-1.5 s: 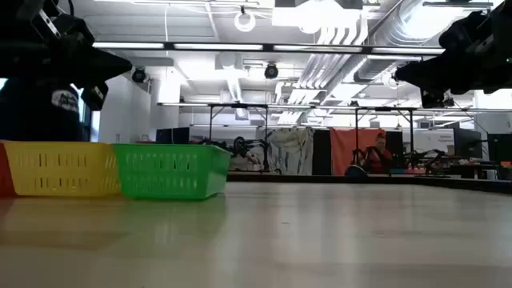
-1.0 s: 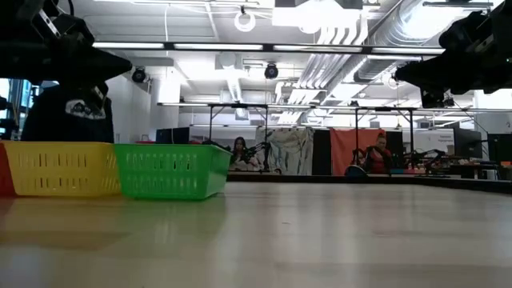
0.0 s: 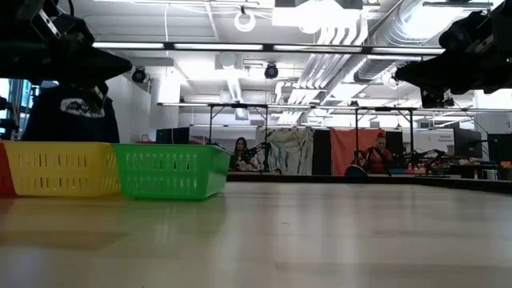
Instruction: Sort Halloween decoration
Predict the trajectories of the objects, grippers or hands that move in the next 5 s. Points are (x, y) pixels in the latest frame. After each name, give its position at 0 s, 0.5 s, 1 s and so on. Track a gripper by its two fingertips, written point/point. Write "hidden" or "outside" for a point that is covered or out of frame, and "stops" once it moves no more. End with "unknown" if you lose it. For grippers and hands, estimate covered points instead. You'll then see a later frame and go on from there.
robot's right gripper: (396, 76)/(396, 76) (396, 76)/(396, 76) (405, 13)/(405, 13) outside outside/(488, 15) outside outside outside outside outside outside

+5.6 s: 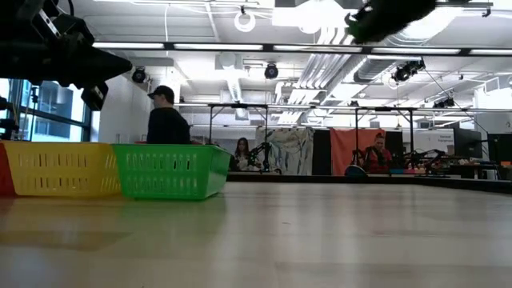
small green Halloween decoration: (353, 22) (262, 15) (225, 14) (189, 37) (130, 72) (83, 101) hidden hidden hidden hidden hidden
robot's left gripper: (132, 68)/(132, 68) (132, 68)/(132, 68) (132, 68)/(132, 68) (134, 29)/(134, 28) outside outside outside outside outside outside (180, 22)/(179, 19)
robot's right gripper: (346, 42)/(346, 42) (234, 22)/(234, 22) (222, 28)/(222, 29) (220, 21)/(220, 21) (122, 26)/(122, 26) (92, 120)/(93, 120) (100, 133)/(107, 135) (114, 85)/(124, 94) (231, 58)/(233, 67) (287, 15)/(287, 33) outside/(280, 16)

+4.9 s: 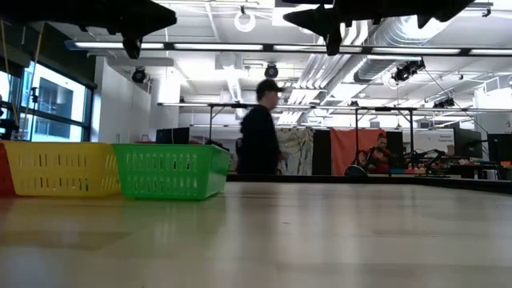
robot's left gripper: (177, 21)/(177, 17) (180, 22)/(180, 19) (160, 86)/(165, 83) (128, 153)/(141, 155) (125, 176)/(138, 180) (128, 179)/(140, 182) (137, 179)/(138, 179) (170, 118)/(170, 118) outside outside outside
robot's right gripper: outside/(280, 15) outside/(280, 15) (280, 6)/(281, 22) (281, 15)/(282, 31) (282, 21)/(283, 36) (282, 24)/(284, 38) (282, 24)/(284, 38) (281, 22)/(283, 37) outside outside outside

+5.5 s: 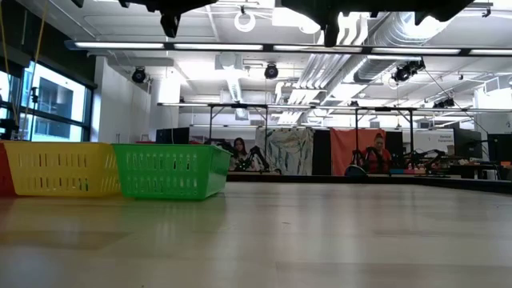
robot's left gripper: outside (146, 61)/(146, 61) (96, 145)/(96, 145) (87, 163)/(92, 161) (146, 91)/(152, 79) outside outside outside outside (217, 0)/outside (217, 0)/outside
robot's right gripper: outside/(280, 0) outside/(280, 12) (280, 4)/(281, 20) (280, 9)/(281, 25) outside/(280, 12) outside outside outside outside/(291, 19) outside outside

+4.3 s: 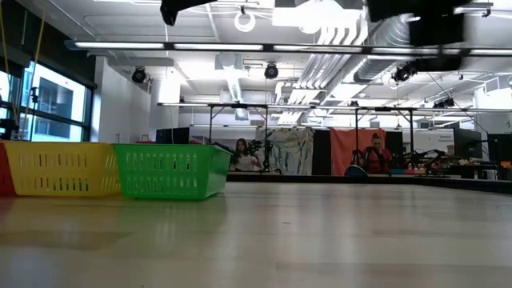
robot's left gripper: outside (217, 0)/outside (217, 0)/outside (217, 0)/outside (217, 0)/outside outside outside outside outside outside outside
robot's right gripper: (432, 11)/(433, 47) outside outside outside outside outside outside outside outside outside (193, 52)/(193, 52)

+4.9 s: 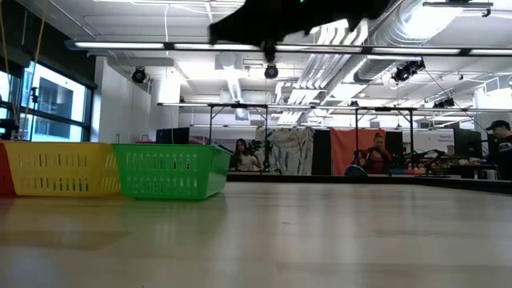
robot's left gripper: outside outside outside outside outside outside outside outside outside (190, 59)/(196, 49) (109, 155)/(120, 157)
robot's right gripper: (206, 37)/(206, 37) (135, 94)/(136, 95) (117, 121)/(121, 124) (114, 122)/(126, 132) (145, 76)/(157, 93) (242, 79)/(244, 97) outside outside outside outside outside

